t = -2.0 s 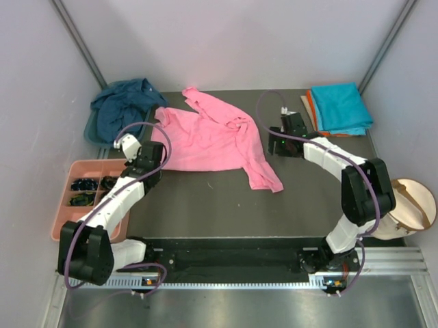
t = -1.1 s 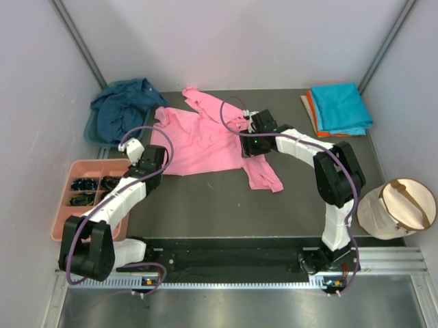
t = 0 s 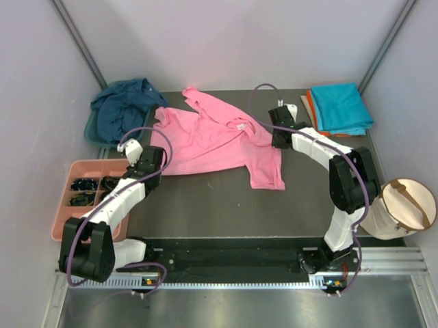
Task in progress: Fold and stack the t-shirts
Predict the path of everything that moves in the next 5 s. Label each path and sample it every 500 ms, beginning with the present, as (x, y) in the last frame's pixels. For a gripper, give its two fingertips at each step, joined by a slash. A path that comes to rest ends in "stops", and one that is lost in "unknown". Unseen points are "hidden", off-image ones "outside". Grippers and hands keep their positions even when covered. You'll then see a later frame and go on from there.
pink t-shirt: (215, 141) (219, 141) (217, 143) (217, 143) (217, 143) (217, 143) (217, 143) (216, 142) (217, 137) (231, 139) (237, 150)
robot's left gripper: (145, 174)/(145, 174) (141, 174)/(141, 174) (140, 174)/(140, 174) (141, 174)/(141, 174) (142, 174)/(142, 174) (142, 174)/(142, 174) (142, 174)/(142, 174) (141, 174)/(141, 174) (139, 165)/(139, 165) (148, 125)/(148, 125) (111, 96)/(111, 96)
robot's right gripper: (280, 144)/(280, 145) (292, 151)/(295, 152) (301, 149)/(318, 153) (279, 168)/(293, 170) (270, 190)/(282, 189) (273, 193)/(283, 192) (278, 191)/(279, 191) (288, 180)/(288, 180) (305, 162)/(305, 162) (318, 108)/(318, 108) (366, 88)/(366, 88)

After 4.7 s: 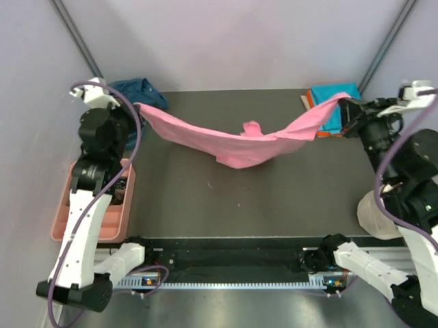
pink t-shirt: (240, 141) (234, 158) (243, 162) (251, 162) (249, 158) (246, 156) (247, 166) (229, 161) (233, 160) (239, 162) (239, 163)
robot's left gripper: (135, 105)/(135, 105) (114, 96)/(114, 96) (128, 100)/(128, 100) (119, 106)/(119, 106) (112, 100)/(112, 100) (109, 100)/(109, 100) (25, 119)/(25, 119) (123, 68)/(123, 68) (167, 118)/(167, 118) (168, 101)/(168, 101) (153, 106)/(171, 101)
robot's right gripper: (341, 95)/(342, 95) (363, 91)/(363, 91) (363, 89)/(363, 89) (383, 112)/(383, 112) (355, 90)/(355, 90) (377, 97)/(377, 97) outside (369, 41)/(369, 41) (301, 94)/(301, 94) (296, 85)/(297, 85) (291, 88)/(305, 91)

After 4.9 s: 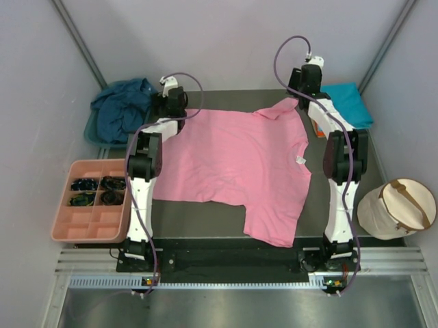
robot's left gripper: (153, 105)/(172, 101) (152, 107)/(172, 100) (172, 143)/(192, 136) (176, 148)/(196, 142) (182, 155)/(202, 150) (182, 156)/(202, 151) (180, 160)/(199, 154) (178, 164)/(197, 157) stops
robot's right gripper: (291, 87)/(304, 90) (280, 91)/(294, 94) (260, 109)/(270, 114) (263, 110)/(274, 116) (264, 114)/(275, 121) (263, 114)/(274, 121) (262, 111)/(273, 118) (257, 101)/(266, 108) (268, 91)/(268, 98) (274, 88)/(282, 96) (276, 100)/(287, 109)

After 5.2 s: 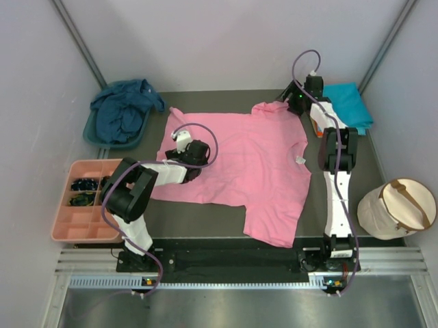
robot's left gripper: (177, 165)/(197, 158) (177, 165)/(197, 158) (177, 166)/(196, 159) (177, 166)/(196, 159) (176, 166)/(196, 160) (173, 157)/(195, 151) (168, 160)/(190, 154) (165, 162)/(186, 155) (163, 164)/(184, 157) (161, 166)/(181, 159) (160, 167)/(180, 160)
robot's right gripper: (275, 100)/(286, 109) (269, 99)/(280, 109) (263, 85)/(269, 93) (264, 91)/(270, 99) (285, 84)/(302, 92) (291, 146)/(310, 154) (291, 145)/(309, 153) (289, 123)/(306, 131) (275, 121)/(291, 128) (272, 115)/(288, 122) (273, 109)/(287, 117)

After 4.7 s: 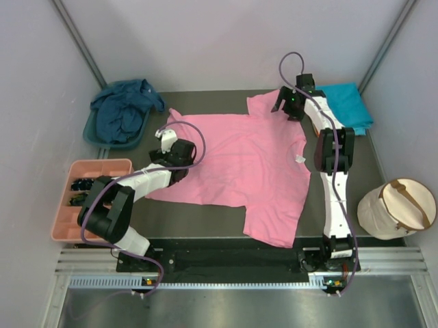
robot's right gripper: (272, 112)/(288, 120) (273, 104)/(288, 112) (276, 84)/(291, 90) (293, 113)/(315, 123) (289, 195)/(310, 206) (287, 227)/(307, 237) (292, 233)/(304, 241) (289, 235)/(299, 240) (288, 237)/(289, 237) (291, 236)/(295, 239) (292, 240)/(299, 243)

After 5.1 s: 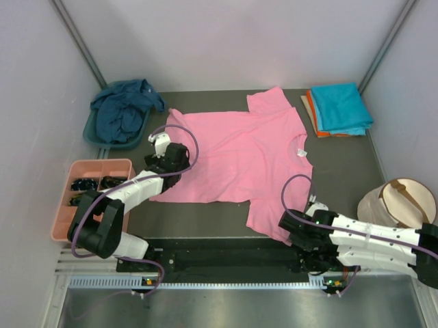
robot's left gripper: (160, 171)/(180, 163) (160, 171)/(181, 163) (161, 172)/(182, 164) (161, 172)/(182, 164) (161, 173)/(182, 165) (161, 173)/(182, 165) (158, 173)/(179, 165) (150, 192)/(171, 181) (144, 201)/(162, 189) (147, 199)/(157, 193) (150, 197)/(153, 195)
robot's right gripper: (292, 240)/(299, 243) (289, 239)/(296, 242) (290, 239)/(296, 242) (287, 237)/(294, 240) (285, 239)/(292, 241) (285, 241)/(285, 241) (288, 237)/(288, 237) stops

